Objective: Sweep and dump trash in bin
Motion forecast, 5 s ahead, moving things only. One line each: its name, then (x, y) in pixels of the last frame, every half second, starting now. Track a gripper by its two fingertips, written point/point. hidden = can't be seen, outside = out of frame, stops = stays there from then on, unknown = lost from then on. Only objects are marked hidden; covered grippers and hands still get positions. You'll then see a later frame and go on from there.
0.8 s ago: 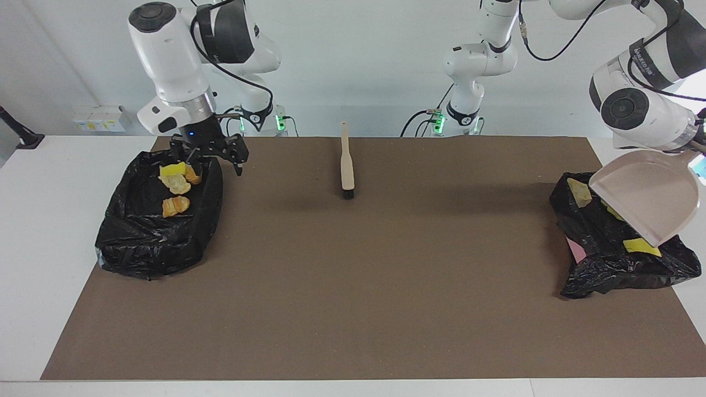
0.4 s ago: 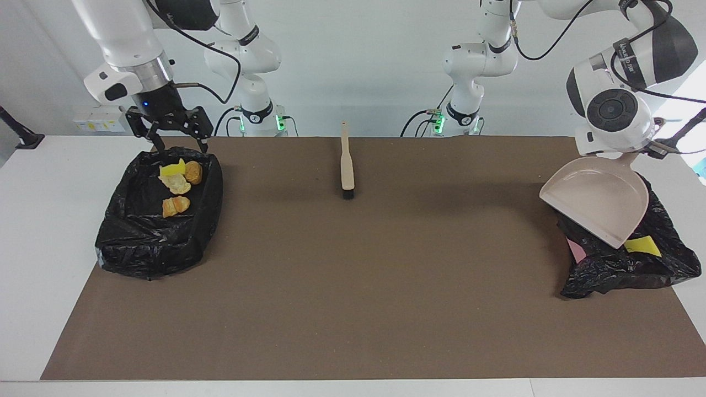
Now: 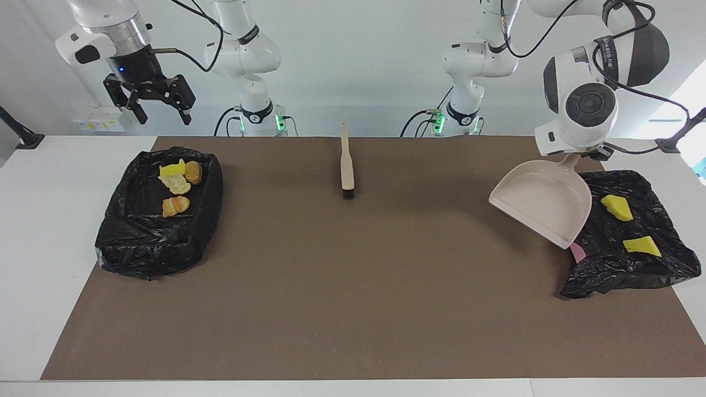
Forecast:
beige dustpan: (544, 200) (459, 200) (418, 212) (377, 230) (352, 245) stops
robot's left gripper: (545, 150)/(556, 155) (454, 151)/(464, 154) (401, 170)/(411, 172) (375, 192)/(385, 194) (350, 204)/(361, 205) (360, 208)/(391, 209) (420, 223)/(452, 218) (477, 221)/(510, 219) (523, 209)/(559, 211) (537, 189)/(575, 191) (557, 178)/(593, 178)

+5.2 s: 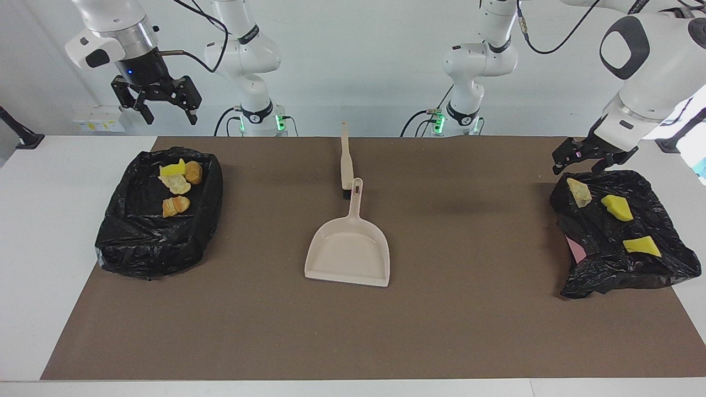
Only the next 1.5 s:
robot's left gripper: (558, 170)/(594, 170) (549, 156)/(588, 157) (552, 151)/(591, 153) (547, 140)/(587, 142)

